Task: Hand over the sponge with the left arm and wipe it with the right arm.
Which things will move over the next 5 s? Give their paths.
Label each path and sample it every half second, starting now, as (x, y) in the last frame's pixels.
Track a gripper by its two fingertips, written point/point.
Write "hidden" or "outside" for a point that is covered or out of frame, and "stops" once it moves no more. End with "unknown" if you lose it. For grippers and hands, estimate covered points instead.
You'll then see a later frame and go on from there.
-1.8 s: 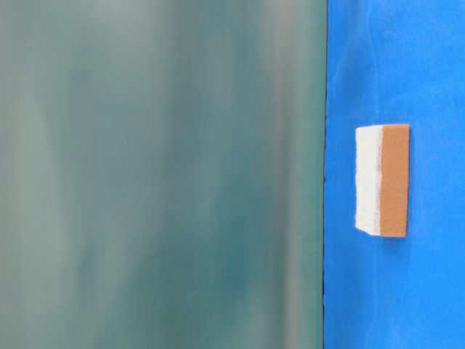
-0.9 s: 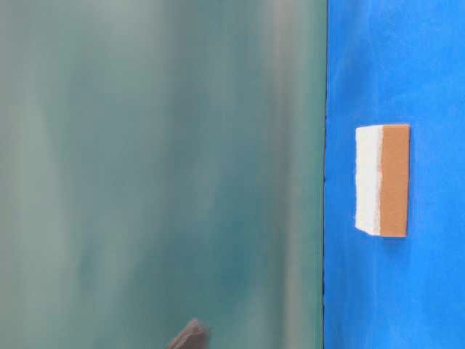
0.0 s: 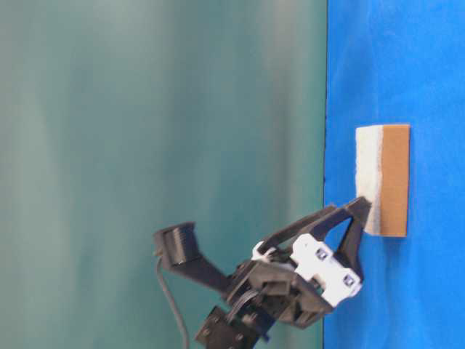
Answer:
white and orange sponge: (382, 180) (383, 180) (379, 184) (322, 182) (279, 187) (272, 187) (272, 186) (271, 186) (279, 189) (287, 189) (293, 172)
left gripper: (368, 201)/(335, 207) (397, 196)/(376, 200) (389, 199)/(371, 201) (329, 199)/(316, 202) (286, 209)/(277, 210) (279, 210)/(271, 211) (278, 209)/(270, 210) (278, 209)/(270, 210) (277, 208)/(269, 211) (272, 210)/(263, 212) (241, 241)/(231, 237)
right gripper: outside outside outside outside outside outside (198, 71)/(189, 78) (241, 148)/(236, 155) (267, 158)/(261, 161) (289, 164)/(282, 164) (296, 146)/(287, 145)

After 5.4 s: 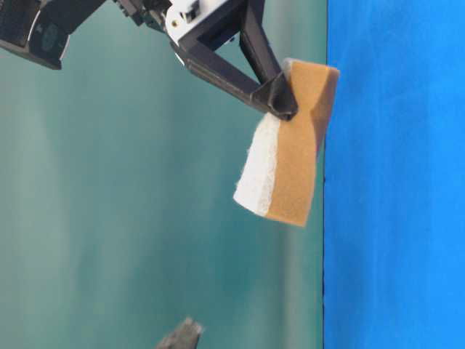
white and orange sponge: (288, 143) (347, 146) (405, 148) (438, 152) (408, 157) (438, 166) (442, 167) (410, 160) (409, 163) (430, 162) (455, 158)
left gripper: (200, 326)/(190, 319) (200, 330)/(189, 323) (199, 334)/(188, 326) stops
right gripper: (292, 116)/(283, 117) (350, 122)/(339, 122) (408, 127)/(395, 126) (439, 133)/(427, 133) (410, 139)/(401, 138) (442, 141)/(436, 139) (445, 141)/(440, 139) (410, 142)/(402, 140) (418, 146)/(405, 143) (437, 143)/(429, 141) (457, 139)/(454, 137)

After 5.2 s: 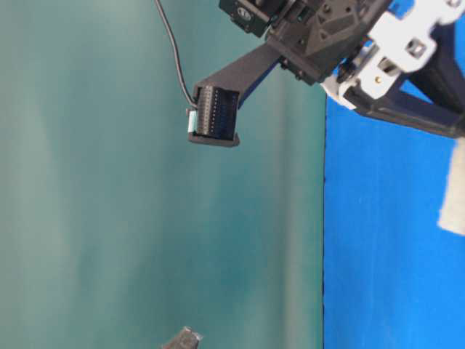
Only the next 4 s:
white and orange sponge: (464, 157) (456, 158) (448, 160) (446, 164) (447, 169) stops
right gripper: (464, 137)/(464, 135) (457, 138)/(450, 137) (449, 140)/(435, 139) (385, 131)/(370, 133) (308, 119)/(292, 125) (276, 115)/(259, 123) (172, 45)/(164, 53) outside outside

